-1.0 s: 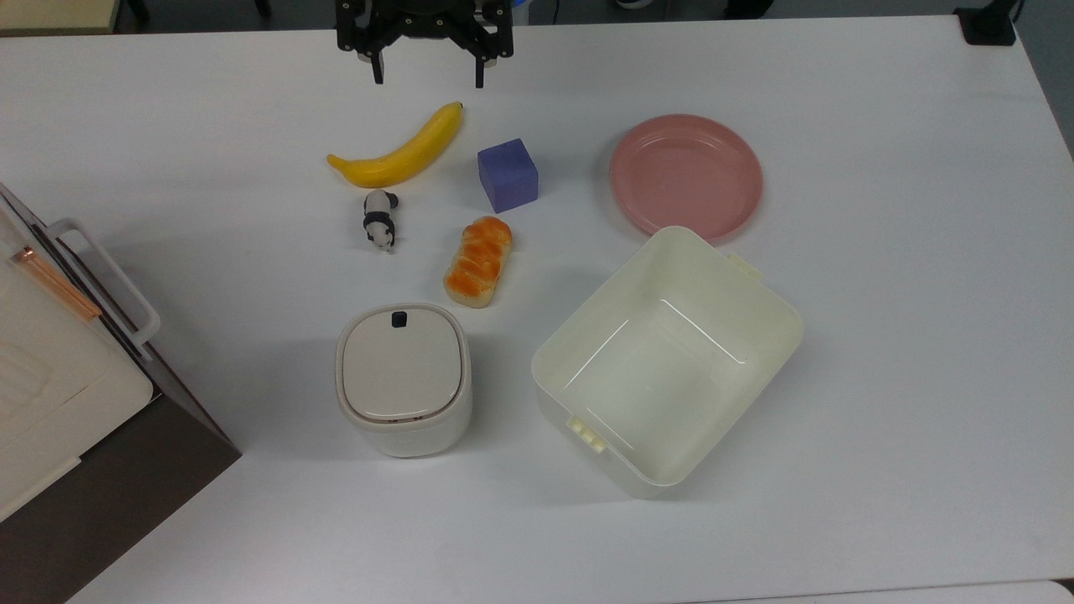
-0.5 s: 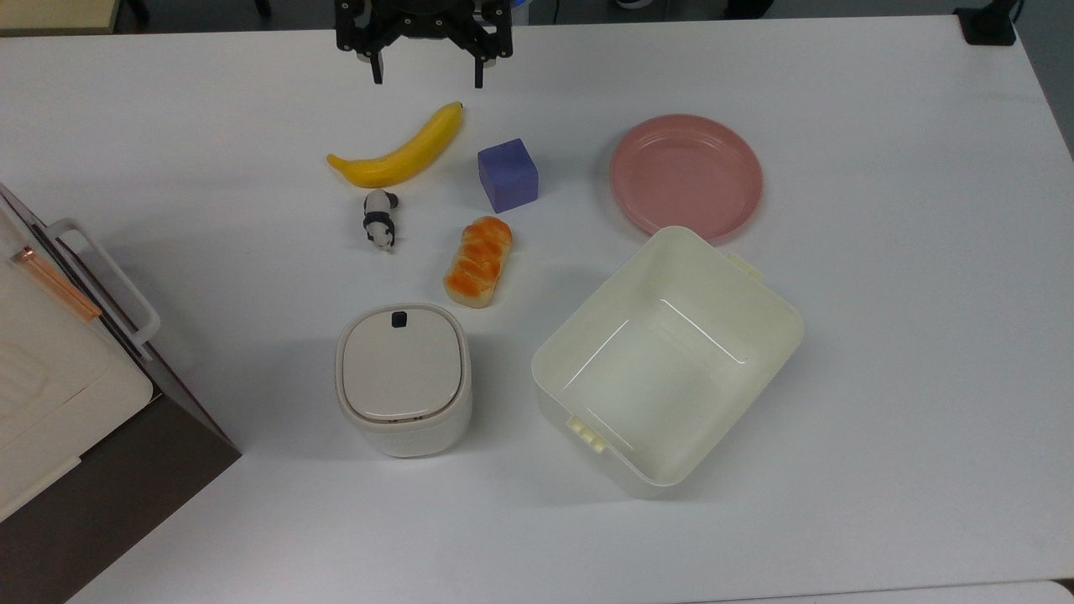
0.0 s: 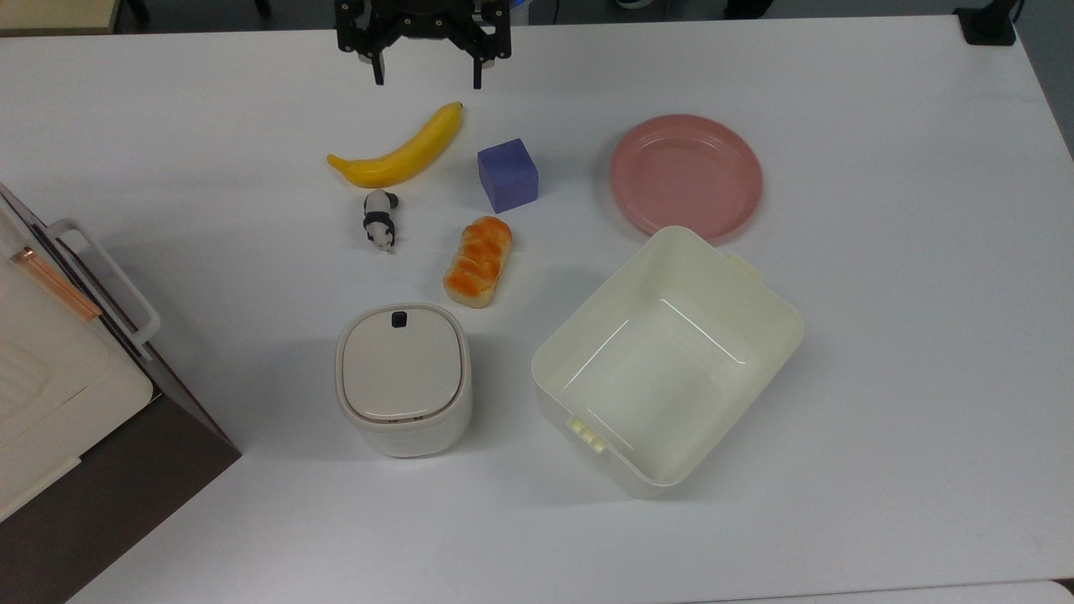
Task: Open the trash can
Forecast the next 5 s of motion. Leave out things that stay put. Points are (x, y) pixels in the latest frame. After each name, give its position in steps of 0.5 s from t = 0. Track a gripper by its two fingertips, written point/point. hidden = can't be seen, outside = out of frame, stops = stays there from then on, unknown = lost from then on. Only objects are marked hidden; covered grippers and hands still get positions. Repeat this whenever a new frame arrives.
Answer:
gripper: (386, 81)/(474, 85) (421, 93)/(441, 93) (431, 95)/(432, 95) (430, 186)/(431, 186) (413, 295)/(414, 295) (400, 346)/(401, 346) (400, 347)/(401, 347) (392, 257)/(394, 257) (419, 152)/(425, 152) (441, 109)/(466, 108) (410, 92)/(492, 91)

